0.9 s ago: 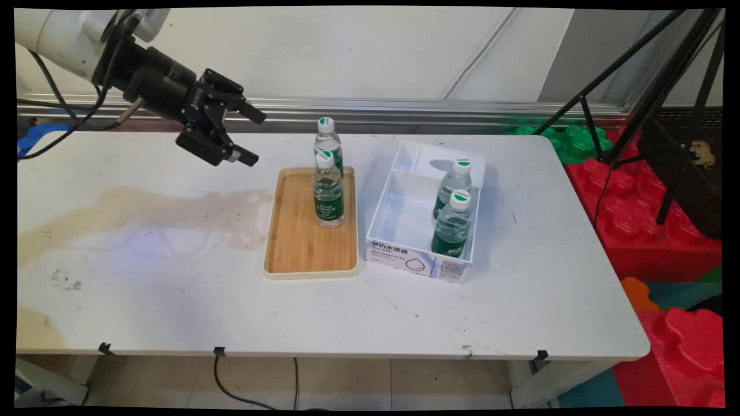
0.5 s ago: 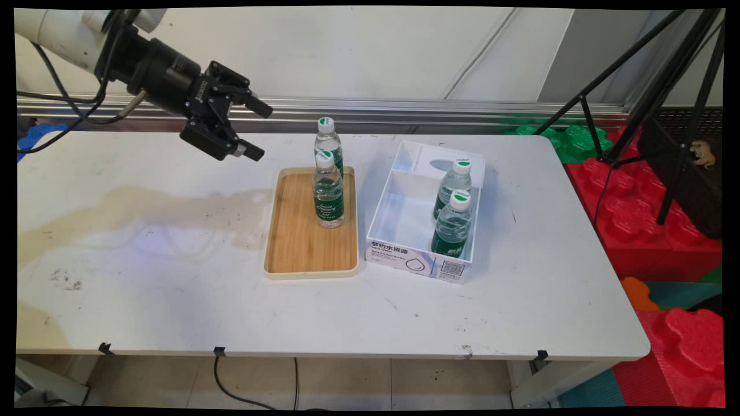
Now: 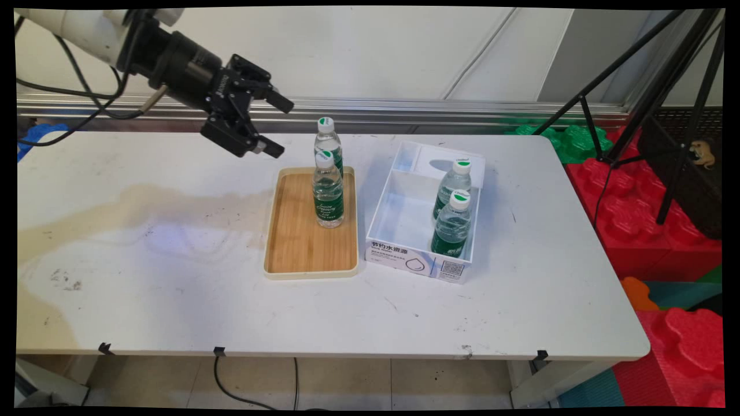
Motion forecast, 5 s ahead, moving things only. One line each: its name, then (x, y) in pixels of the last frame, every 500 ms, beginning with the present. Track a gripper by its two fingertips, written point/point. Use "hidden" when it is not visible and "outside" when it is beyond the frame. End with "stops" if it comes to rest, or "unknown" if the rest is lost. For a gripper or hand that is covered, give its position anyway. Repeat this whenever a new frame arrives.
water bottle with green label: (452, 226) (452, 226) (452, 226) (452, 226) (452, 226) (452, 226) (453, 226) (456, 226) (456, 224) (455, 221) (447, 211)
black robot gripper: (282, 151)/(291, 107) (318, 164)/(327, 118) (364, 185)/(372, 139) (400, 208)/(406, 163) (424, 229)/(428, 185) (441, 240)/(445, 199) (453, 243)/(457, 206) (462, 243)/(463, 210) (464, 242)/(464, 211) (464, 241)/(463, 211) (458, 230)/(455, 199)

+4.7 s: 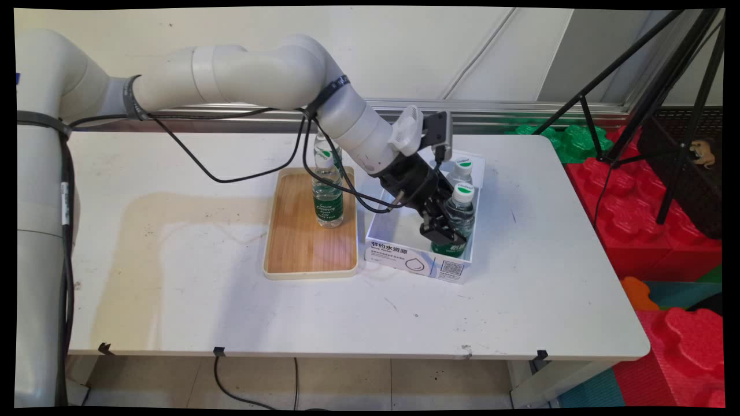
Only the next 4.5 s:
water bottle with green label: (454, 221) (443, 206) (431, 192) (401, 167) (356, 153) (331, 163) (308, 177) (292, 193) (304, 211) (316, 221)
black robot gripper: (464, 240)/(462, 210) (454, 224)/(452, 194) (445, 208)/(441, 177) (413, 183)/(410, 152) (366, 169)/(365, 138) (340, 179)/(339, 148) (317, 192)/(317, 161) (301, 206)/(301, 175) (314, 224)/(313, 193) (326, 235)/(325, 203)

